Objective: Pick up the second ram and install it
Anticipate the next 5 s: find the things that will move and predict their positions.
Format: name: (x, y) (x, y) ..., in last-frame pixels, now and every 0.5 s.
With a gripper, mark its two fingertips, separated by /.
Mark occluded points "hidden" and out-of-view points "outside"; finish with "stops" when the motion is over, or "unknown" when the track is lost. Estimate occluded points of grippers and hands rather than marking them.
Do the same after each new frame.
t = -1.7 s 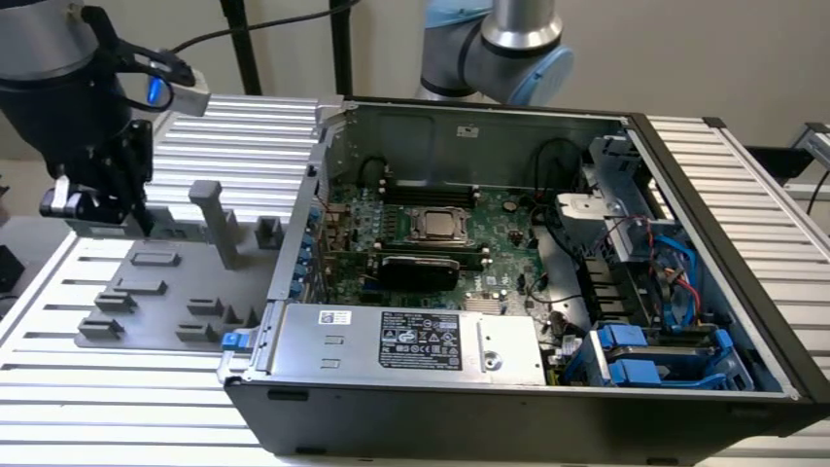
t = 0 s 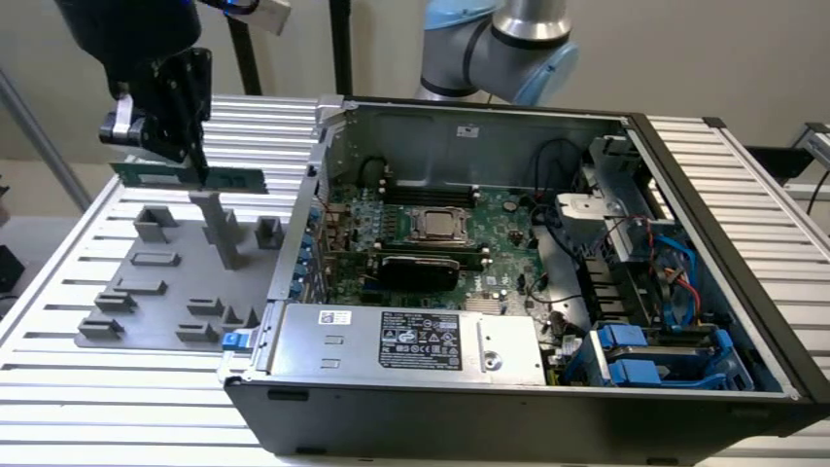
green RAM stick: (189, 178) (211, 165) (235, 157) (261, 153) (288, 154) (315, 154) (341, 155) (368, 156) (395, 157) (411, 155) (424, 154)
black robot gripper: (201, 183)/(205, 174) (223, 170)/(226, 162) (248, 163)/(250, 155) (274, 160)/(276, 150) (300, 160)/(302, 150) (327, 160)/(328, 150) (352, 160)/(354, 151) (377, 161)/(379, 152) (402, 162)/(404, 153) (417, 161)/(419, 152) (430, 159)/(431, 150)

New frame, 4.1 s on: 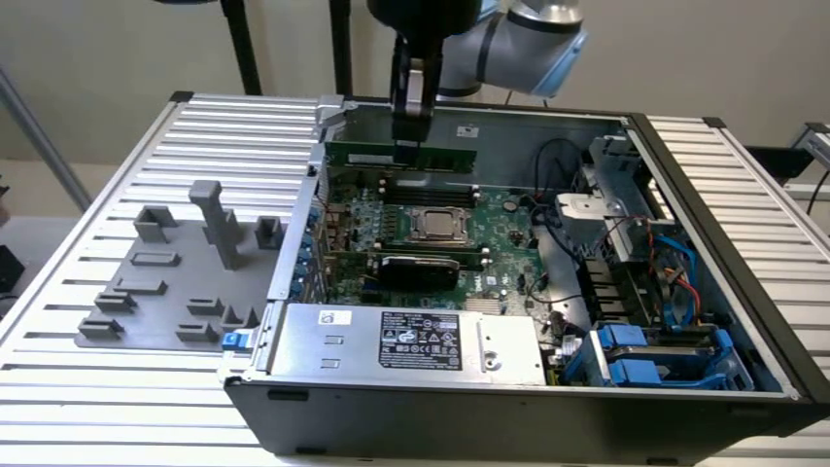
green RAM stick: (401, 157) (414, 155) (427, 153) (440, 151) (444, 149) (442, 148) (442, 150) (442, 151) stops
black robot gripper: (407, 162)/(409, 153) (420, 160)/(421, 151) (432, 158)/(434, 149) (445, 156)/(446, 147) (449, 154)/(451, 145) (447, 153)/(449, 144) (447, 155)/(449, 146) (447, 156)/(449, 147) stops

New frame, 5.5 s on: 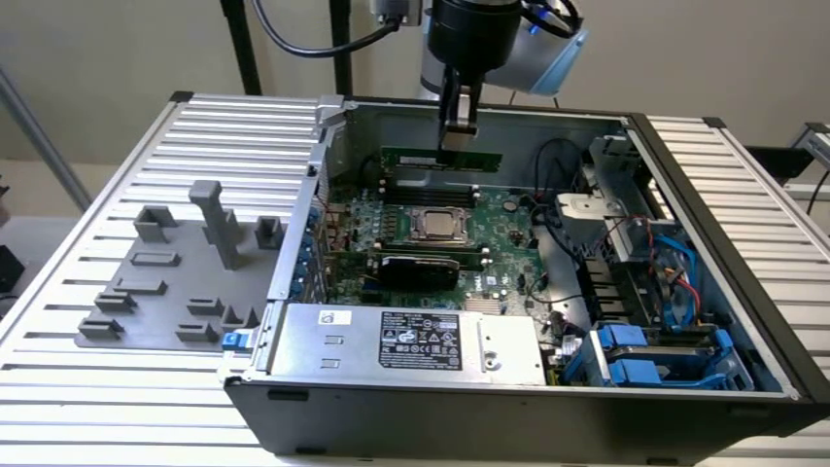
green RAM stick: (441, 160) (441, 166) (440, 173) (440, 180) (440, 187) (442, 193) (444, 200) (444, 205) (442, 210) (439, 217) (437, 223)
black robot gripper: (446, 165)/(447, 156) (446, 171)/(448, 162) (447, 178)/(448, 169) (447, 184)/(448, 175) (447, 191)/(449, 182) (449, 197)/(451, 188) (452, 204)/(453, 195) (452, 209)/(453, 200) (451, 214)/(453, 205) (447, 221)/(448, 211) (444, 227)/(445, 218)

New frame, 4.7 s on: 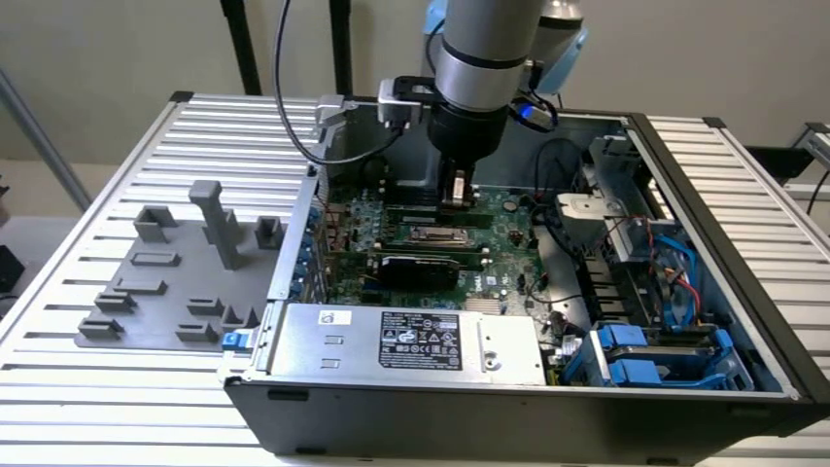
green RAM stick: (438, 219) (436, 226) (434, 232) (434, 235) (433, 239) stops
black robot gripper: (446, 223)/(447, 214) (443, 230)/(444, 221) (441, 235)/(442, 228) (441, 239)/(442, 231) stops

